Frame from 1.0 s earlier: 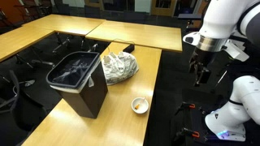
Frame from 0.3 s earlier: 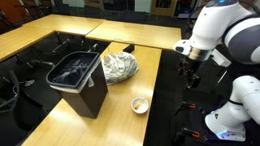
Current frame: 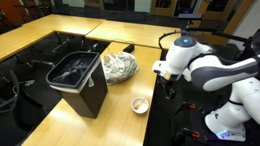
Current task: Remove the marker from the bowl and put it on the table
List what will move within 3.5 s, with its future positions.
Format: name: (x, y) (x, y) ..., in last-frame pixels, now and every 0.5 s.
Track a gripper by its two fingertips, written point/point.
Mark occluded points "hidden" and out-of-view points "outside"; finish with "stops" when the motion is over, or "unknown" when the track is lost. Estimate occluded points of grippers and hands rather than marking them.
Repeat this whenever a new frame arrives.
orange and white marker: (140, 104) (140, 104) (140, 104) (140, 104) (140, 104) (139, 106) (134, 113) (128, 119)
gripper: (159, 86)/(166, 98) (144, 95)/(153, 104) (136, 99)/(145, 106) (136, 101)/(144, 107) (139, 103)/(142, 105) (140, 101)/(142, 102) (137, 104)/(139, 104) (130, 118)/(132, 118)

